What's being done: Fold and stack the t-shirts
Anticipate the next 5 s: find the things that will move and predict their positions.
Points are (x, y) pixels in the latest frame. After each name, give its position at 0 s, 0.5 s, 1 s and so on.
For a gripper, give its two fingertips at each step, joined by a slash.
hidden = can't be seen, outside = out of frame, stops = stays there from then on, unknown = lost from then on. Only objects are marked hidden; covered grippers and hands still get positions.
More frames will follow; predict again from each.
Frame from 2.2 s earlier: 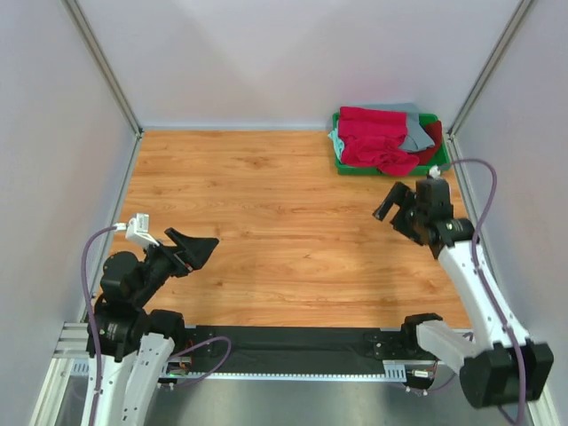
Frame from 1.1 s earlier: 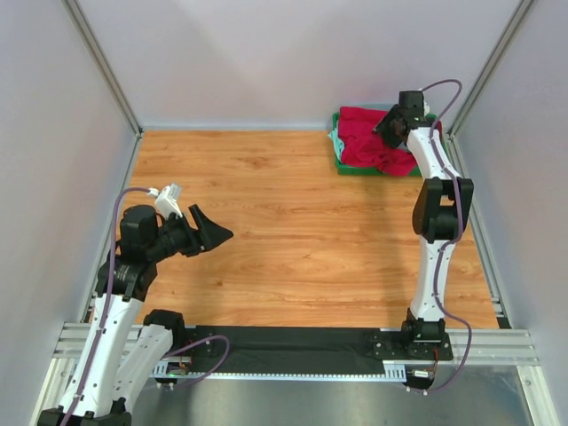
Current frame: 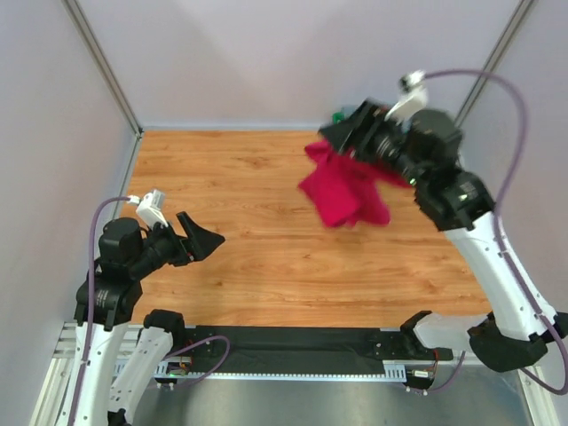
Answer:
crimson t-shirt: (348, 184) (309, 270) (309, 270) (303, 269) (288, 268) (278, 273) (274, 268) (262, 243) (249, 272) (203, 271) (214, 262)
robot's left gripper: (204, 241)/(224, 236) (243, 258)/(265, 256) (259, 259)/(279, 259) (273, 260)/(274, 260) (258, 245)/(258, 245) (265, 235)/(265, 235) (257, 242)/(257, 242) (192, 237)/(192, 237) (191, 218)/(191, 218) (218, 225)/(218, 225) (195, 211)/(195, 211)
robot's right gripper: (320, 129)/(339, 135) (350, 261)/(364, 266) (315, 256)/(334, 258) (320, 263)/(325, 263) (338, 243)/(338, 243) (291, 248)/(307, 245) (280, 248)/(280, 248) (311, 232)/(311, 232) (340, 235)/(341, 235) (282, 252)/(296, 250) (230, 280)/(244, 278)

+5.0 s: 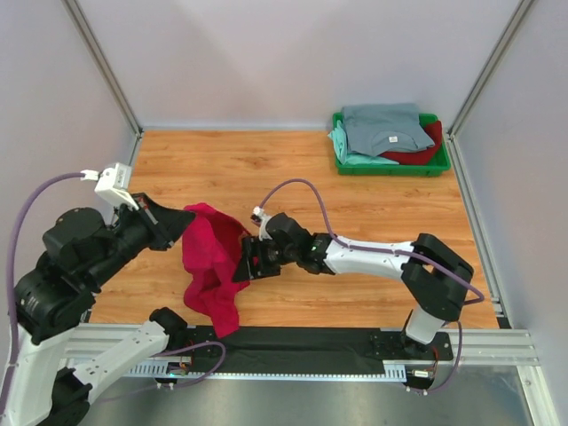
crimson t-shirt: (214, 263) (225, 248) (236, 233) (269, 228) (311, 235) (320, 243) (315, 249) (286, 251) (280, 250) (289, 239) (302, 224)
robot's left gripper: (197, 211)/(197, 211) (189, 220)/(189, 220) (144, 243)/(144, 243) (218, 255)/(218, 255) (288, 269)/(308, 271) (276, 234)/(285, 233) (284, 232)/(289, 231) (245, 245)/(250, 243) (238, 261)/(243, 259) (228, 275)/(233, 272) (225, 259)/(239, 253)
robot's right gripper: (233, 281)/(248, 278) (235, 280)/(235, 280) (284, 197)/(284, 197) (310, 167)/(310, 167) (352, 191)/(368, 191) (350, 244)/(362, 248) (343, 243)/(358, 250) (335, 249)/(351, 255) (307, 246)/(316, 249) (331, 208)/(336, 209) (344, 231)/(361, 232)

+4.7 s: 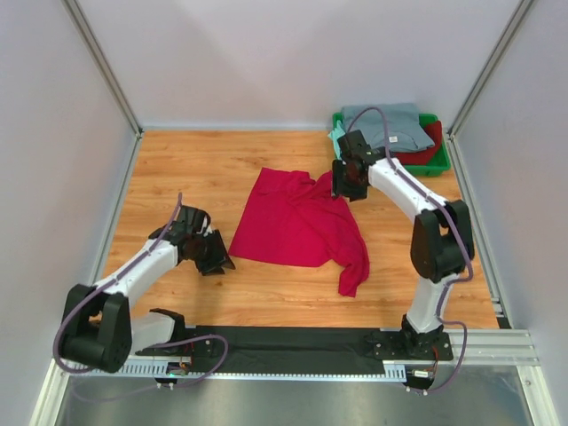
crimson t-shirt: (302, 224) (302, 224) (302, 224) (302, 224) (302, 224) (299, 223) (297, 228) (288, 248) stops
robot's left gripper: (225, 271)/(234, 266) (229, 264)/(240, 258) (231, 258)/(243, 252) (234, 253)/(240, 250) (235, 253)/(235, 253) (231, 249)/(231, 249) (214, 230)/(214, 230) (210, 254)/(210, 254) stops
robot's right gripper: (335, 200)/(349, 200) (352, 238)/(361, 239) (347, 240)/(359, 244) (346, 240)/(357, 245) (346, 245)/(356, 248) (355, 240)/(355, 240) (366, 214)/(366, 214) (331, 280)/(351, 281) (354, 271)/(364, 276) (348, 271)/(356, 276) (351, 279)/(356, 283)

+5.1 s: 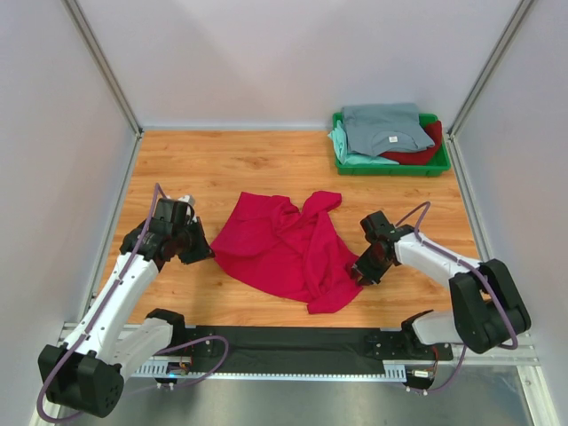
crimson t-shirt: (288, 249) (288, 249) (288, 248) (289, 244) (301, 228) (290, 200) (321, 201) (325, 246) (288, 251) (279, 231) (279, 233)
robot's left gripper: (214, 255)/(214, 255) (214, 255)/(214, 255) (214, 254)/(214, 254) (212, 253)/(212, 253) (198, 231)/(198, 231) (173, 175)/(173, 175) (101, 179)/(101, 179) (124, 148)/(124, 148) (186, 176)/(186, 176) (190, 171)/(190, 171) (187, 176)/(187, 176)
robot's right gripper: (352, 279)/(356, 283) (356, 280)/(357, 281) (358, 284)/(358, 284) (370, 254)/(370, 254) (397, 209)/(397, 209) (445, 109)/(445, 109) (538, 112)/(538, 112) (484, 65)/(484, 65) (368, 137)/(368, 137) (352, 141)/(352, 141) (355, 156)/(355, 156)

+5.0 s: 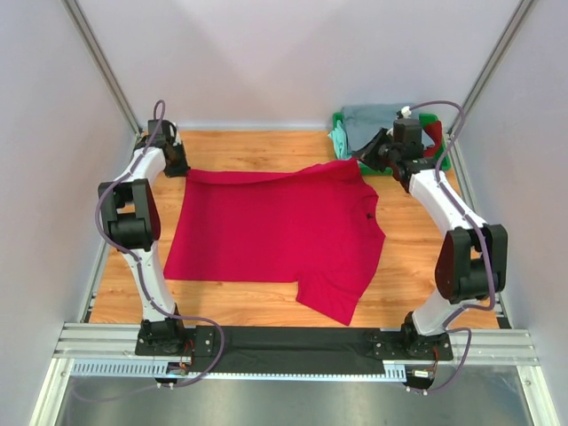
crimson t-shirt: (279, 233) (279, 238) (279, 240) (279, 241) (282, 227) (268, 183) (262, 197) (262, 211) (262, 224) stops
robot's left gripper: (187, 175)/(187, 175) (188, 188)/(188, 188) (188, 199)/(188, 199) (190, 204)/(190, 204) (183, 160)/(183, 160) (100, 120)/(100, 120) (14, 174)/(14, 174) (123, 173)/(123, 173) (151, 205)/(151, 205) (157, 196)/(157, 196) (157, 214)/(157, 214)
robot's right gripper: (355, 155)/(355, 155) (360, 184)/(360, 184) (364, 206)/(364, 206) (364, 200)/(364, 200) (370, 133)/(370, 133) (426, 65)/(426, 65) (520, 64)/(520, 64) (363, 83)/(363, 83) (324, 127)/(324, 127) (319, 130)/(319, 130) (329, 146)/(329, 146)

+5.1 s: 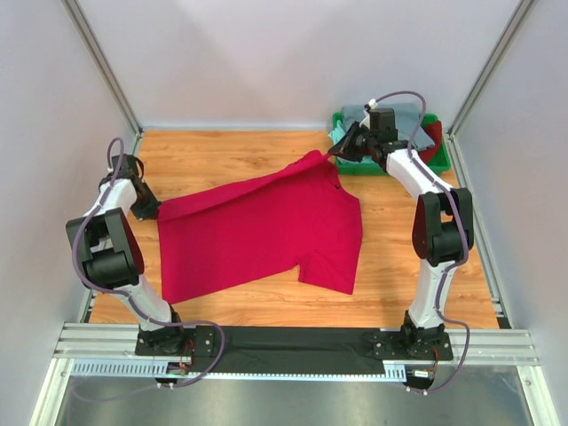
crimson t-shirt: (263, 228) (263, 229) (263, 229) (263, 229) (259, 229) (248, 228) (239, 228) stops
robot's left gripper: (156, 217)/(156, 217) (164, 224)/(164, 224) (161, 225)/(162, 225) (155, 217)/(163, 211) (176, 216)/(181, 211) (153, 224)/(159, 217) (154, 222)/(162, 213) (155, 226)/(163, 219) (149, 234)/(157, 226) (149, 234)/(157, 227) (143, 226)/(153, 216)
robot's right gripper: (330, 152)/(330, 152) (332, 164)/(332, 164) (335, 171)/(335, 171) (337, 180)/(341, 181) (310, 166)/(314, 166) (303, 158)/(311, 159) (290, 157)/(302, 158) (290, 157)/(298, 158) (298, 155)/(298, 155) (309, 151)/(309, 151) (312, 156)/(321, 157)

